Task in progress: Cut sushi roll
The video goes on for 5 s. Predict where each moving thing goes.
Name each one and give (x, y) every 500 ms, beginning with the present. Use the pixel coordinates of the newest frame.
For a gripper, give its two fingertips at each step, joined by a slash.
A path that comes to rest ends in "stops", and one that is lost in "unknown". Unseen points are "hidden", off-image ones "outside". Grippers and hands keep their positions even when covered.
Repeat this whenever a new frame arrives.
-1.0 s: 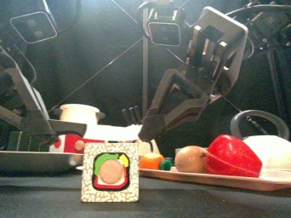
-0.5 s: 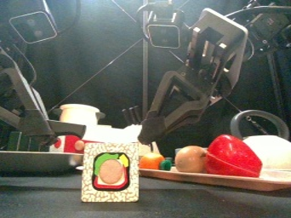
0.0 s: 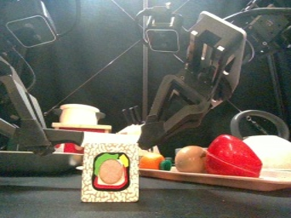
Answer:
toy knife with white blade and dark handle: (83, 138) (82, 138) (81, 138) (82, 133) (83, 132) (83, 134) (83, 136) (82, 136) (82, 135) (82, 134) (81, 148)
left gripper: (50, 146)/(47, 153) (49, 145)/(46, 152) (47, 144)/(45, 152) (48, 136)/(47, 144) (50, 133)/(48, 141) (50, 137)/(48, 146) (50, 141)/(48, 149) (50, 139)/(47, 147) (49, 136)/(46, 145) (50, 134)/(47, 143) (47, 154)/(44, 163)
right gripper: (142, 148)/(138, 143) (142, 149)/(138, 143) (142, 149)/(137, 144) (142, 149)/(138, 143) (143, 149)/(138, 143) (143, 150)/(139, 144) (143, 151)/(139, 145) (143, 152)/(138, 146) (142, 152)/(138, 147) (143, 155)/(139, 149) (142, 160)/(138, 155)

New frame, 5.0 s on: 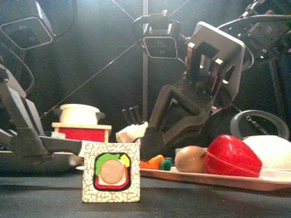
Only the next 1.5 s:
toy knife with white blade and dark handle: (80, 148) (78, 164) (76, 168) (75, 158)
left gripper: (47, 155)/(44, 164) (41, 171)/(36, 180) (39, 174)/(34, 184) (39, 162)/(36, 172)
right gripper: (142, 161)/(138, 155) (142, 180)/(137, 171) (142, 186)/(136, 177) (141, 179)/(136, 171)

